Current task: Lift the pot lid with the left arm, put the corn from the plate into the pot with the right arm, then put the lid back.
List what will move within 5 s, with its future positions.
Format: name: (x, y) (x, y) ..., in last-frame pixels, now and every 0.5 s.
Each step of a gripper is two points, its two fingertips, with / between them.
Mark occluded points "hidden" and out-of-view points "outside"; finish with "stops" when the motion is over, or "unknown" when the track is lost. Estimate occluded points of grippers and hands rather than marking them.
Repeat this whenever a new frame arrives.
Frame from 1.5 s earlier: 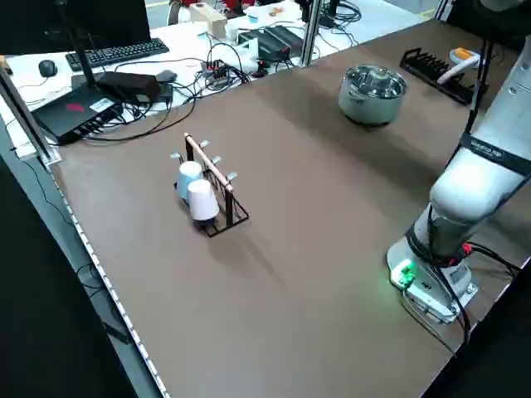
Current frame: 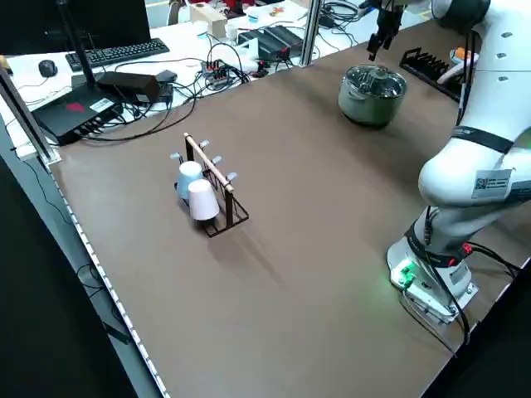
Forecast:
glass pot lid: (376, 81) (376, 81) (376, 81) (376, 81) (375, 79) (372, 60) (350, 61) (324, 68) (310, 72) (313, 74) (314, 75)
left gripper: (372, 60)/(386, 48) (373, 66)/(385, 57) (375, 72)/(385, 66) (377, 76)/(384, 72) (378, 74)/(384, 69) (374, 57)/(380, 52) (352, 56)/(359, 53) (324, 61)/(334, 58) (309, 64)/(320, 61) (311, 67)/(322, 63) (312, 67)/(323, 64)

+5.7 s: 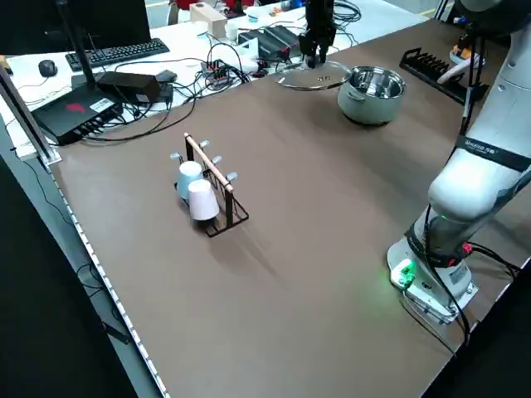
glass pot lid: (314, 75) (314, 75) (314, 75) (314, 75) (316, 75) (322, 73) (325, 71) (328, 69) (329, 69) (337, 69) (348, 69)
orange corn cob: (463, 53) (452, 39) (439, 35) (419, 49) (387, 67) (377, 87) (376, 90) (374, 91) stops
left gripper: (311, 67)/(322, 64) (312, 68)/(322, 64) (313, 68)/(323, 65) (314, 68)/(324, 65) (316, 68)/(326, 65) (321, 66)/(331, 63) (326, 64)/(335, 61) (329, 63)/(338, 59) (331, 63)/(340, 59) (340, 64)/(348, 59) (351, 65)/(358, 60)
right gripper: (458, 55)/(465, 51) (446, 41)/(451, 36) (432, 38)/(437, 31) (410, 51)/(416, 44) (379, 69)/(386, 63) (369, 87)/(376, 82) (365, 88)/(378, 86) (363, 87)/(379, 88) (362, 86)/(378, 88) (377, 66)/(393, 67) (397, 40)/(414, 39)

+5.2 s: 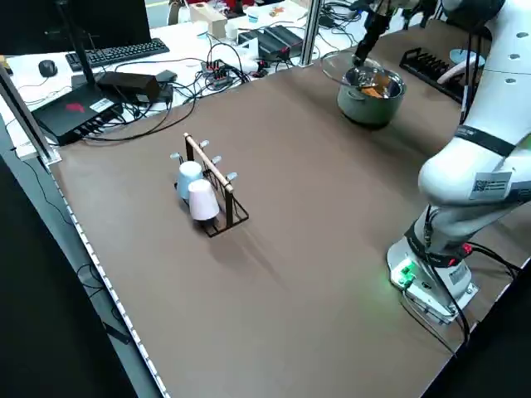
glass pot lid: (353, 69) (369, 76) (374, 78) stops
left gripper: (356, 66)/(362, 61) (372, 72)/(377, 67) (378, 74)/(383, 69) (380, 75)/(385, 70) (380, 76)/(385, 70) (381, 76)/(385, 70) (381, 76)/(385, 70) (368, 56)/(373, 49) (350, 43)/(361, 36) (330, 32)/(349, 27) (310, 22)/(337, 19)

